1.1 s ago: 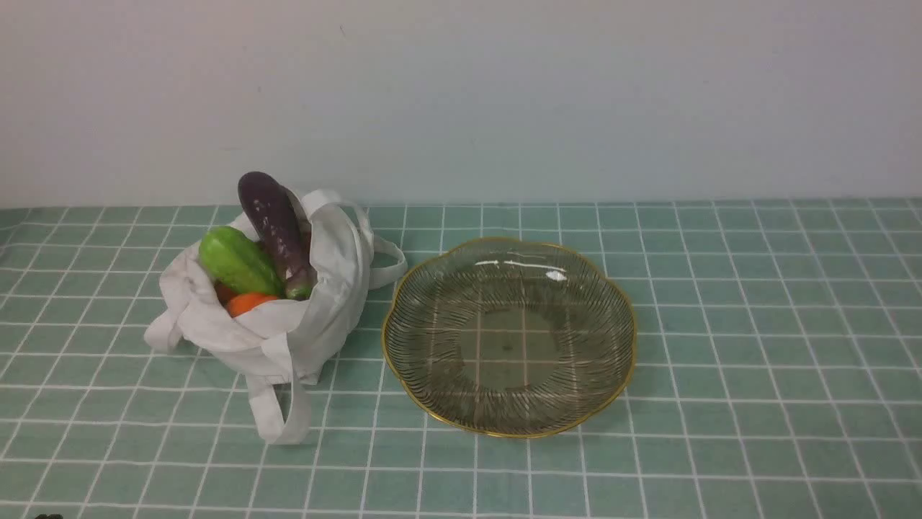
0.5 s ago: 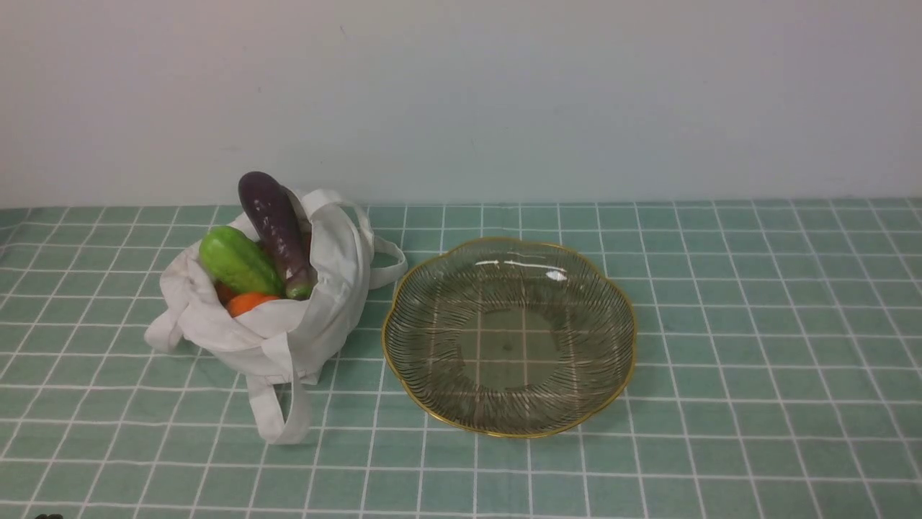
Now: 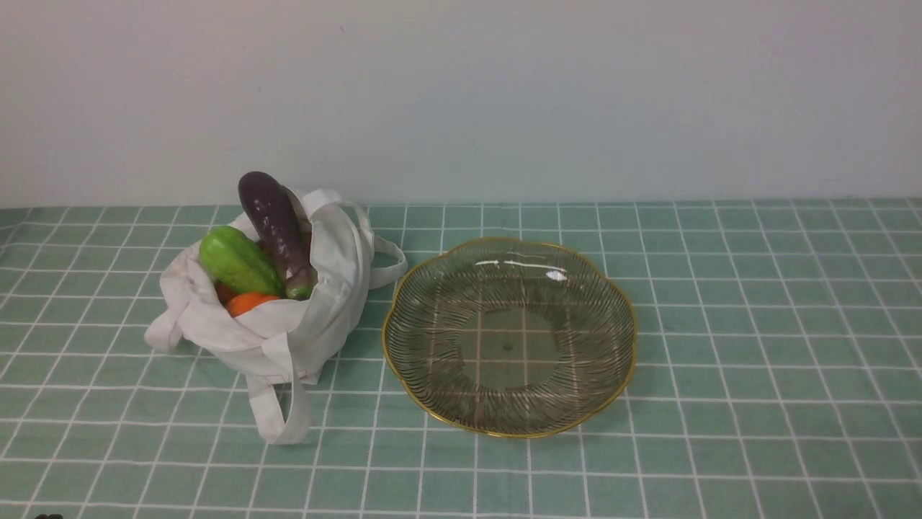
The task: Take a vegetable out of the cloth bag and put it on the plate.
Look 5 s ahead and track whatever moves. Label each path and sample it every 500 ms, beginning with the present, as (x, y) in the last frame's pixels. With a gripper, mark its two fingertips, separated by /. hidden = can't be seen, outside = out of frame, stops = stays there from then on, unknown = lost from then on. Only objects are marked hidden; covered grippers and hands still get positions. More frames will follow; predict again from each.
green gourd: (242, 264) (242, 264) (242, 264) (242, 264) (241, 265) (241, 265) (227, 260) (213, 255) (334, 270) (488, 291) (500, 337)
robot's left gripper: outside outside outside (118, 501)/(118, 501) (147, 369)/(149, 368) (163, 235)/(220, 228) (199, 248)/(251, 244) (195, 241)/(235, 241) (97, 152)/(151, 151) (434, 261)/(474, 257) (450, 289)/(505, 280)

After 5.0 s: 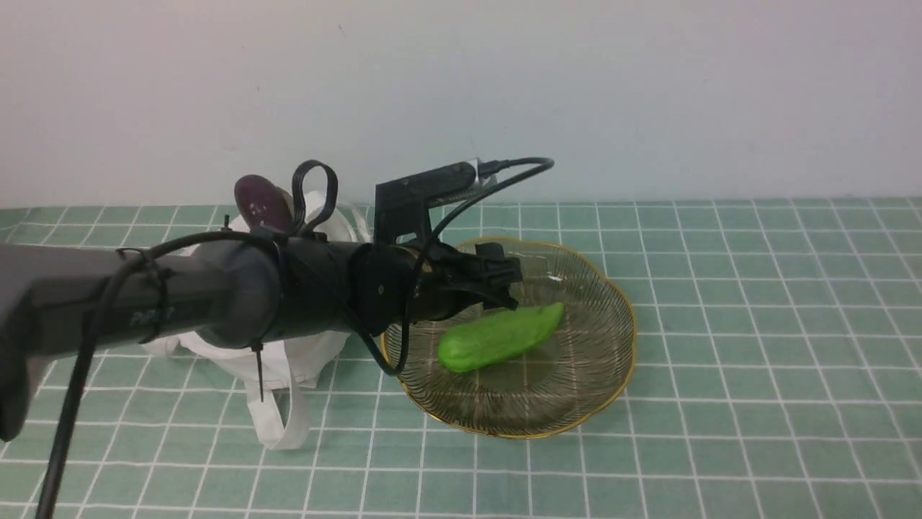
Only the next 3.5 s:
green gourd: (500, 337) (510, 371) stops
robot's left gripper: (450, 289)/(505, 280) (382, 277)/(389, 277) (215, 438)/(215, 438) (171, 506)/(171, 506) (112, 500)/(112, 500) outside stops

